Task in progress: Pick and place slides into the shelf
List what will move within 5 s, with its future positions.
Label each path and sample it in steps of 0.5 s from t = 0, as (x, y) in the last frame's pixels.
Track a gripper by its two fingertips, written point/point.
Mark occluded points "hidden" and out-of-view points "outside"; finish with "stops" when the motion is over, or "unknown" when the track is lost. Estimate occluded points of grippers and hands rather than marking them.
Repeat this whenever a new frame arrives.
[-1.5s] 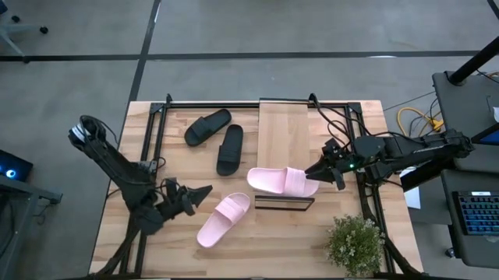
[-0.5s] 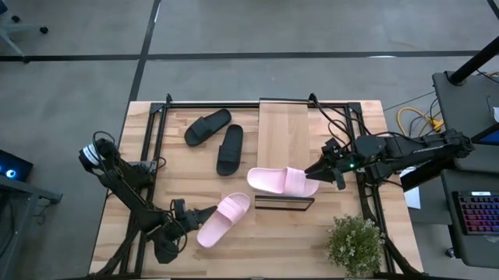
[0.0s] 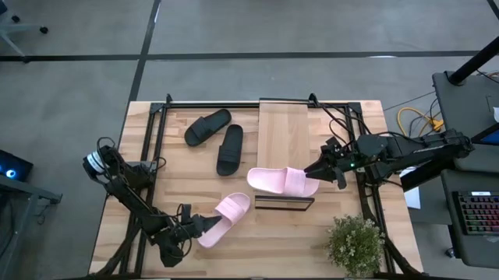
robot's left gripper: (221, 218)/(221, 218) (222, 223)/(222, 223) (222, 220)/(222, 220) (222, 220)/(222, 220) (223, 219)/(224, 219) (223, 216)/(226, 215) (224, 213)/(227, 212) (225, 209)/(228, 208) (226, 208)/(226, 208) (226, 209)/(226, 209) (221, 208)/(221, 208)

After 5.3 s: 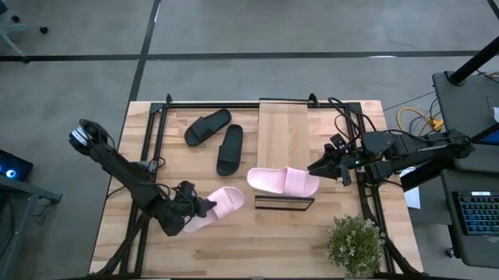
pink slide sandal: (214, 209) (206, 201) (203, 192) (206, 179) (208, 167) (223, 156) (240, 146) (256, 140) (267, 138) (272, 140) (276, 142)
robot's left gripper: (216, 203)/(216, 203) (210, 196)/(210, 196) (202, 184)/(202, 184) (198, 169)/(198, 169) (208, 161)/(208, 161) (222, 147)/(222, 147) (243, 138)/(243, 138) (259, 135)/(259, 135) (270, 132)/(270, 132) (275, 132)/(275, 132) (279, 137)/(279, 137)
robot's right gripper: (310, 172)/(308, 169) (311, 171)/(310, 167) (311, 171)/(310, 167) (309, 163)/(309, 160) (309, 154)/(310, 153) (315, 146)/(315, 146) (316, 145)/(316, 145) (326, 136)/(326, 136) stops

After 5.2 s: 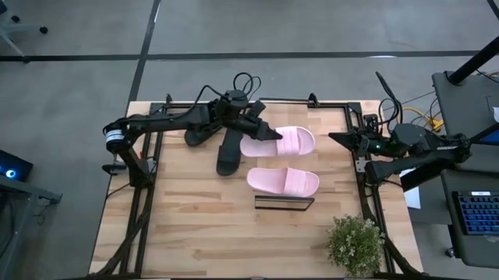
pink slide sandal: (278, 142) (279, 145) (282, 149) (285, 153) (284, 154) (283, 155) stops
robot's left gripper: (280, 136)/(280, 136) (282, 139)/(282, 139) (283, 138)/(283, 138) (290, 147)/(290, 147) (288, 149)/(288, 149) (286, 151)/(286, 151) (285, 151)/(285, 151) (286, 153)/(286, 153) (287, 152)/(287, 152) (286, 151)/(288, 152) (281, 149)/(284, 151)

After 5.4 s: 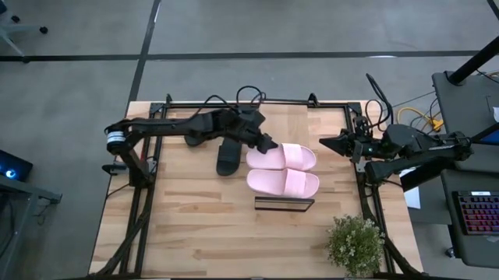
robot's left gripper: (273, 143)/(276, 145) (247, 127)/(251, 128) (231, 129)/(234, 129) (225, 125)/(227, 125) (214, 129)/(218, 128) (202, 131)/(205, 130) (199, 136)/(201, 134) (191, 139)/(194, 137) (193, 142)/(196, 140) (190, 140)/(193, 137) (191, 135)/(194, 132)

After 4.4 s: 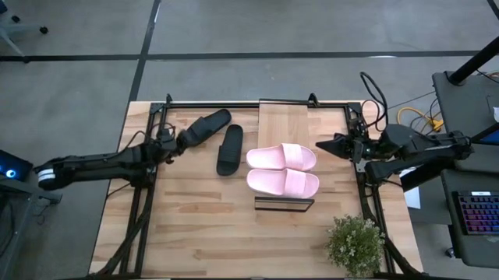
black slide sandal: (207, 128) (207, 128) (207, 128) (208, 127) (209, 126) (210, 125) (210, 123) (211, 118) (215, 114) (221, 111) (227, 110)
robot's left gripper: (191, 140)/(193, 138) (191, 135)/(194, 133) (193, 136)/(196, 133) (196, 134)/(199, 131) (198, 132)/(201, 129) (203, 128)/(205, 126) (205, 125)/(205, 125) (205, 120)/(205, 120) (206, 119)/(206, 119) (208, 113)/(208, 113) (211, 112)/(211, 112)

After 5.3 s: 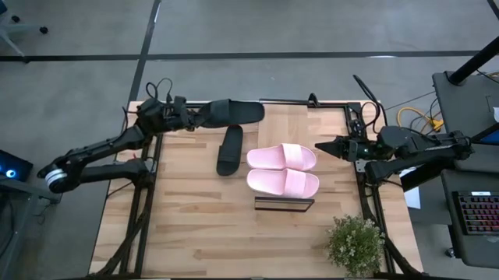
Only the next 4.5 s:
black slide sandal: (230, 114) (242, 112) (254, 111) (266, 111) (273, 111) (276, 111) (278, 111) stops
robot's left gripper: (214, 115)/(214, 115) (221, 109)/(221, 109) (238, 111)/(238, 111) (251, 109)/(251, 109) (260, 109)/(260, 109) (262, 109)/(262, 109) (266, 109)/(266, 109) stops
robot's right gripper: (315, 145)/(315, 145) (315, 144)/(315, 144) (323, 139)/(323, 139) (333, 132)/(333, 132) (334, 129)/(334, 129) (333, 129)/(333, 129) (330, 131)/(330, 131) (329, 131)/(329, 131) (326, 132)/(326, 132) (319, 138)/(319, 138)

